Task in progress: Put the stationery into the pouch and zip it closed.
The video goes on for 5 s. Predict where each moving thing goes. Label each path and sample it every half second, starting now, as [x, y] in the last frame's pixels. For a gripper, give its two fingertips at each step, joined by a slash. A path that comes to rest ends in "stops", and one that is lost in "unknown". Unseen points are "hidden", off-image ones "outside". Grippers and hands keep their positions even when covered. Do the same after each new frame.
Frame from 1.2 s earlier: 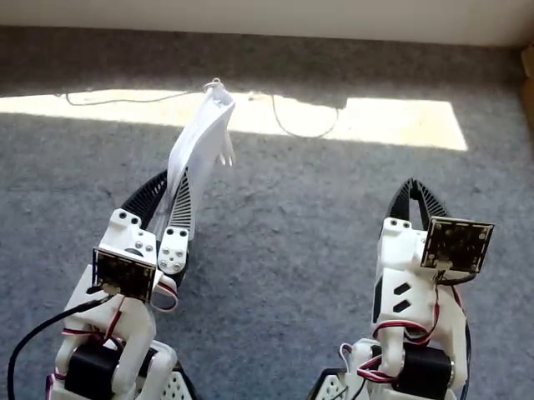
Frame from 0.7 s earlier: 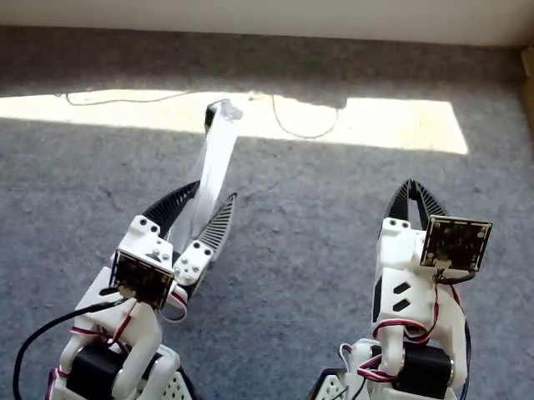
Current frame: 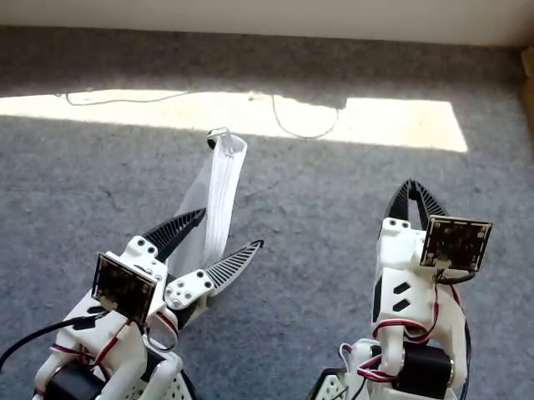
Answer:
translucent white zipper pouch: [209, 219] [238, 241] [261, 263] [270, 272] stops
left gripper: [205, 209]/[263, 242] [190, 209]/[252, 242] [160, 199]/[181, 209] [135, 182]/[140, 182] [129, 186]/[134, 186] [133, 210]/[138, 210] [138, 235]/[143, 235] [145, 267]/[150, 267] [148, 289]/[153, 289] stops
right gripper: [409, 179]/[413, 179] [409, 179]/[413, 179] [409, 179]/[413, 179] [409, 179]/[413, 179] [403, 192]/[408, 192] [394, 213]/[399, 213] [385, 236]/[390, 236] [374, 267]/[379, 267] [370, 289]/[375, 289] stops

